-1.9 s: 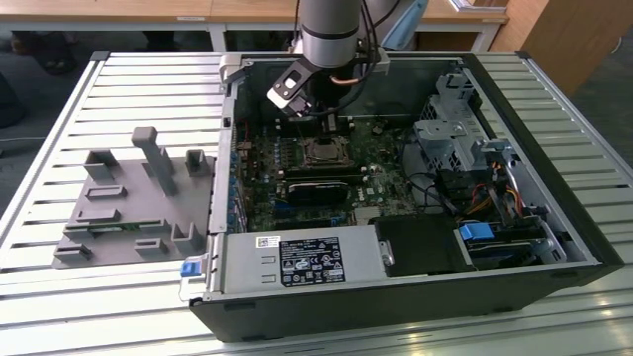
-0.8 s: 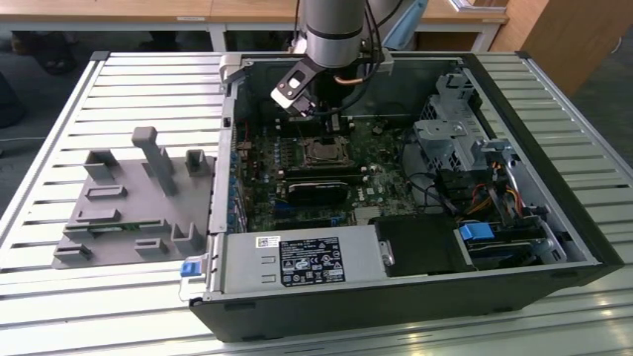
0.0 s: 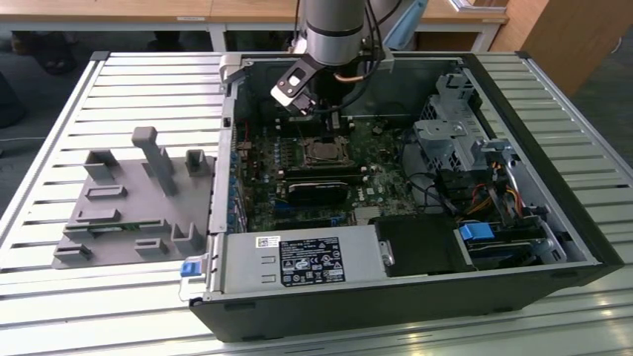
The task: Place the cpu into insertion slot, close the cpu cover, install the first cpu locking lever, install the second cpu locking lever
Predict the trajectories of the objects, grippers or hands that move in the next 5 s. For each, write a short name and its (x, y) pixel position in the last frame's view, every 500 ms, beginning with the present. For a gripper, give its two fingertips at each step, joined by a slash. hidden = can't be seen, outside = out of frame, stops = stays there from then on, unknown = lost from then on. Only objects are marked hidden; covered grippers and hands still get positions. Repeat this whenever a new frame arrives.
gripper: (328, 144)/(328, 144) (329, 141)/(328, 141) (330, 132)/(330, 132) stops

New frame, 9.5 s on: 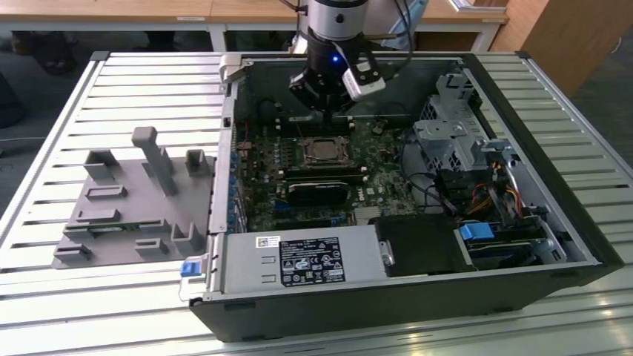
gripper: (327, 127)/(326, 127) (326, 127)/(326, 127) (323, 127)/(323, 128) (316, 128)/(315, 128) (307, 128)/(306, 128) (301, 128)/(300, 128) (294, 128)/(294, 128) (290, 128)/(290, 128) (289, 126)/(288, 126) (288, 123)/(288, 124) (288, 121)/(288, 121)

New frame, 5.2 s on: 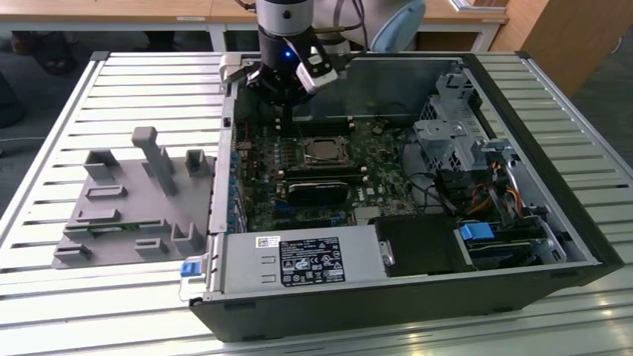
metal cpu locking lever: (300, 128) (305, 128) (310, 128) (315, 128) (316, 129) stops
gripper: (288, 121)/(288, 121) (292, 121)/(292, 121) (303, 120)/(303, 120) (312, 120)/(312, 120) (313, 120)/(313, 120) (314, 120)/(313, 120) (316, 122)/(316, 122) (319, 123)/(319, 123) (321, 123)/(320, 123) (324, 124)/(323, 124) (327, 125)/(326, 125)

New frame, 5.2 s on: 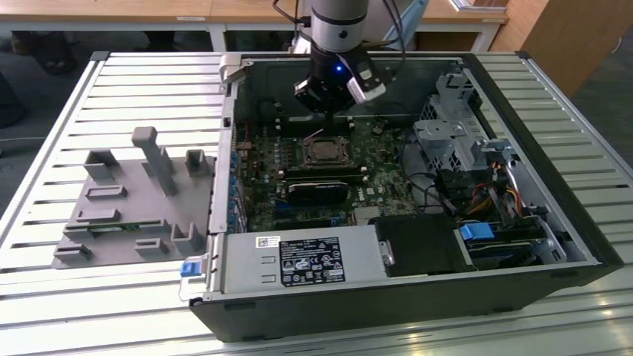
gripper: (328, 126)/(327, 126) (330, 127)/(330, 127) (331, 129)/(331, 129) (332, 132)/(332, 132) (332, 134)/(332, 134) stops

